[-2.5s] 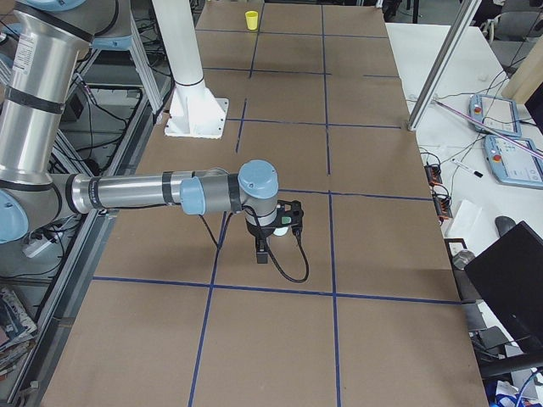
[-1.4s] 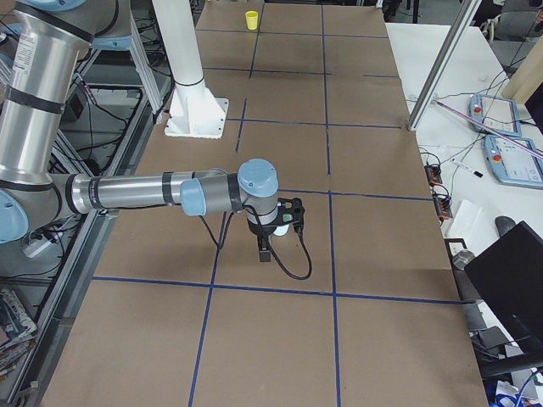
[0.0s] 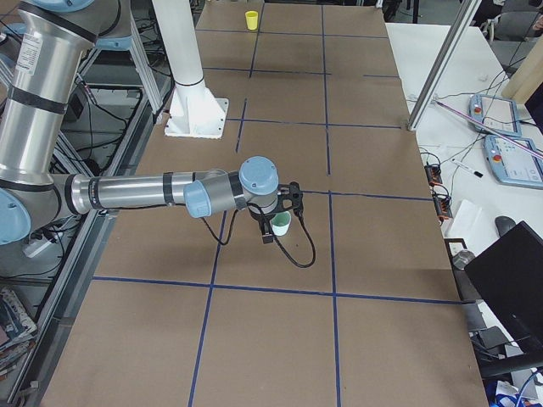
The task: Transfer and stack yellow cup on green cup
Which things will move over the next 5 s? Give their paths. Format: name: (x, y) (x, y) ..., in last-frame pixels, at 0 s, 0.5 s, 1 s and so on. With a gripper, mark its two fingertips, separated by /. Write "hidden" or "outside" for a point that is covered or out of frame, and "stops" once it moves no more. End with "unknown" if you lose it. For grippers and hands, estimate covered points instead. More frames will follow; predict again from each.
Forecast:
robot's left gripper: outside/(278, 1) (277, 6)/(281, 13) (271, 12)/(279, 21) (266, 21)/(276, 30) (258, 20)/(270, 28) (252, 17)/(265, 21) (248, 17)/(262, 19) (246, 16)/(260, 18) (248, 22)/(262, 23) stops
robot's right gripper: (262, 209)/(266, 235) (261, 211)/(266, 237) (257, 213)/(262, 240) (251, 217)/(256, 243) (251, 216)/(256, 242) (252, 213)/(257, 239) stops

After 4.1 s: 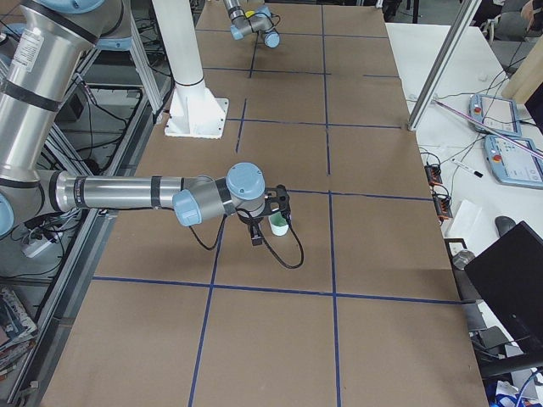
yellow cup: (252, 20) (252, 20) (252, 20) (253, 19) (254, 16) (254, 14) (284, 17) (315, 21) (332, 32) (338, 49) (331, 65)
robot's left gripper: (249, 22)/(262, 24) (247, 22)/(260, 23) (245, 22)/(258, 22) (245, 19)/(256, 19) (245, 10)/(254, 10) (262, 5)/(272, 7) (286, 7)/(295, 11) (309, 17)/(317, 23) (337, 29)/(343, 37) (345, 47)/(346, 56) (330, 72)/(327, 78)
robot's right gripper: (251, 212)/(256, 238) (251, 212)/(256, 238) (251, 211)/(257, 237) (252, 210)/(257, 236) (252, 210)/(257, 236) (253, 209)/(259, 235) (254, 208)/(260, 234) (256, 207)/(262, 233) (255, 206)/(261, 232) (259, 202)/(265, 228) (279, 189)/(283, 214)

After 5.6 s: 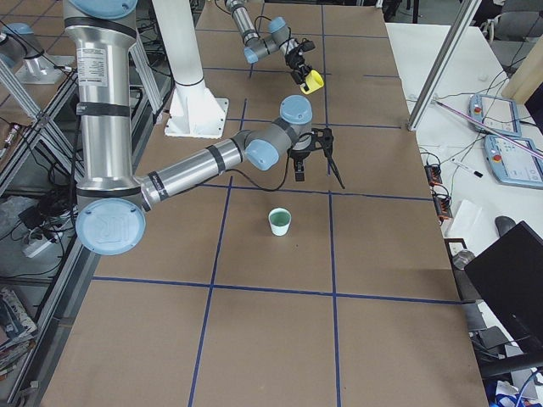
yellow cup: (311, 82) hidden hidden hidden (284, 94) (280, 94) (275, 94) (275, 94) (275, 94) (275, 95) (278, 99)
robot's left gripper: (316, 86)/(309, 90) (306, 93)/(296, 97) (300, 96)/(288, 101) (294, 99)/(282, 104) (290, 98)/(278, 102) (281, 98)/(269, 102) (279, 97)/(267, 101) stops
robot's right gripper: (298, 157)/(299, 180) (300, 121)/(298, 141) (295, 95)/(290, 114) (290, 88)/(285, 106) (284, 88)/(279, 106) (281, 89)/(276, 107) (277, 90)/(272, 108) (274, 92)/(270, 106) (272, 98)/(271, 100) (272, 99)/(271, 101) (276, 107)/(276, 108)

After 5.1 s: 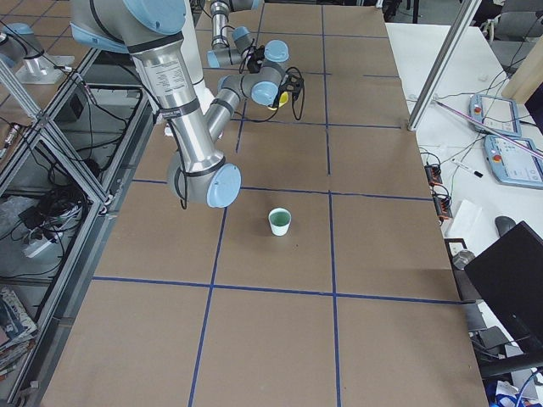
yellow cup: (278, 99) (297, 123) (308, 146) (298, 169) (288, 191) (284, 202) (284, 206) (283, 209) (283, 213) (282, 216) (281, 219)
robot's left gripper: (280, 94)/(263, 100) (279, 95)/(262, 100) (274, 98)/(258, 102) (271, 104)/(256, 107) (272, 105)/(261, 109) (275, 105)/(270, 105) (274, 105)/(272, 104) (274, 106)/(271, 105) (274, 106)/(271, 105) (275, 106)/(273, 105) (282, 99)/(281, 103)
robot's right gripper: (277, 109)/(277, 110) (298, 127)/(297, 128) (306, 153)/(305, 154) (297, 185)/(297, 186) (283, 205)/(282, 206) (281, 211)/(280, 212) (284, 216)/(283, 217) (283, 216)/(282, 217) (281, 216)/(280, 218) (284, 208)/(277, 224) (289, 198)/(280, 220)

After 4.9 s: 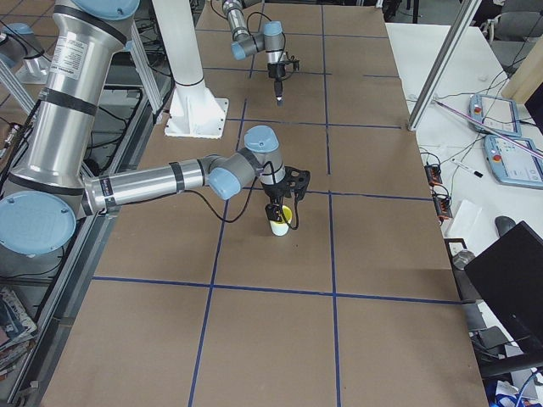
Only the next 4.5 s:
robot's left gripper: (279, 101)/(279, 105) (295, 86)/(294, 94) (312, 58)/(308, 67) (315, 26)/(310, 33) (312, 6)/(307, 12) outside/(303, 2) outside outside outside outside
robot's right gripper: (287, 199)/(279, 220) (293, 203)/(286, 227) (308, 220)/(304, 246) (313, 224)/(312, 251) (311, 227)/(310, 255) (309, 229)/(307, 256) (303, 227)/(301, 254) (295, 226)/(293, 253) (290, 225)/(288, 252) (289, 226)/(287, 253)

